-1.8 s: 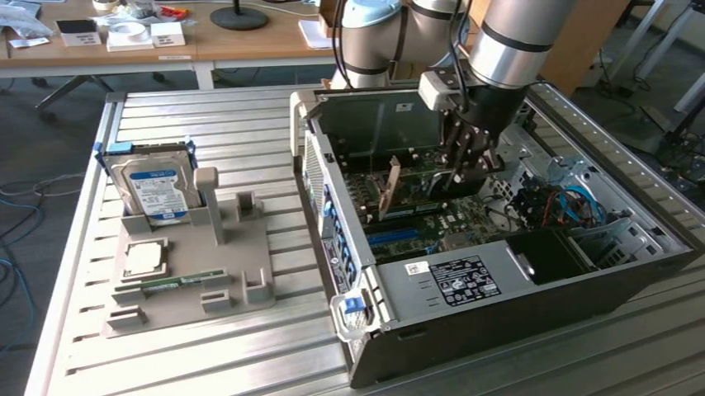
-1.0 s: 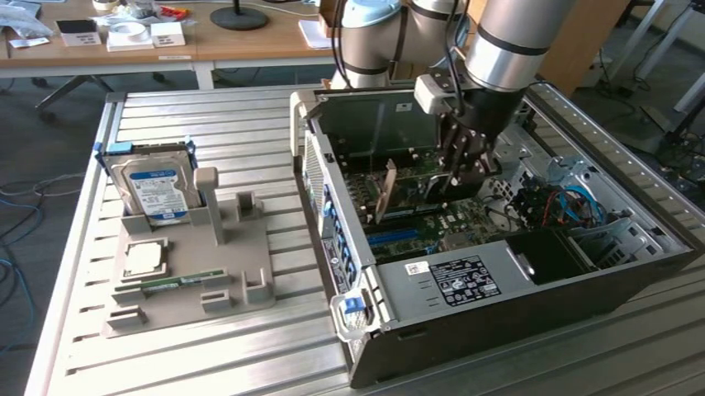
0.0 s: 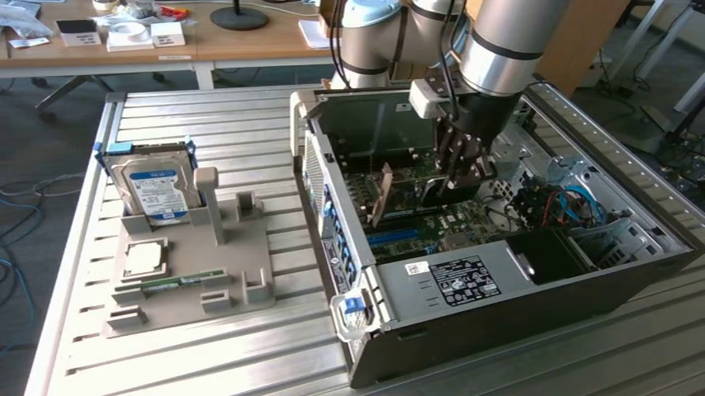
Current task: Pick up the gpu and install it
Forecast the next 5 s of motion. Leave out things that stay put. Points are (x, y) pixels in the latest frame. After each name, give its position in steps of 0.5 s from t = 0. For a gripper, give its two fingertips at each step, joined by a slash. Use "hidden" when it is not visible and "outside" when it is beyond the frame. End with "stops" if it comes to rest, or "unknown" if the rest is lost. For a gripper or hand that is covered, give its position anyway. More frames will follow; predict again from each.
graphics card: (425, 194) (425, 194) (425, 194) (425, 194) (424, 194) (424, 195) (422, 196) (420, 198) (418, 199) (415, 201) (413, 203)
black gripper: (445, 192)/(443, 186) (444, 192)/(442, 186) (444, 193)/(442, 186) (443, 193)/(441, 186) (443, 193)/(441, 187) (442, 194)/(440, 187) (440, 195)/(438, 189) (438, 197)/(436, 190) (435, 198)/(433, 192) (433, 200)/(431, 194) (431, 202)/(428, 195)

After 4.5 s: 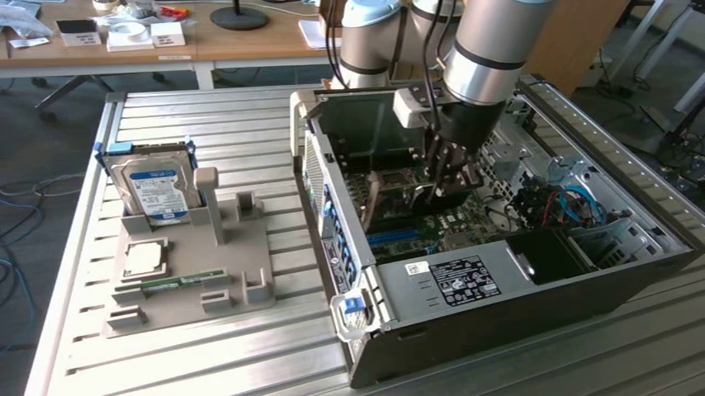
graphics card: (415, 201) (413, 203) (411, 204) (409, 206) (407, 208) (406, 209) (404, 211) (403, 212) stops
black gripper: (433, 200)/(431, 194) (431, 202)/(428, 195) (428, 203)/(426, 197) (425, 205)/(423, 198) (424, 206)/(422, 200) (423, 208)/(421, 202) (421, 209)/(419, 203) (420, 211)/(418, 204) (418, 212)/(416, 206) stops

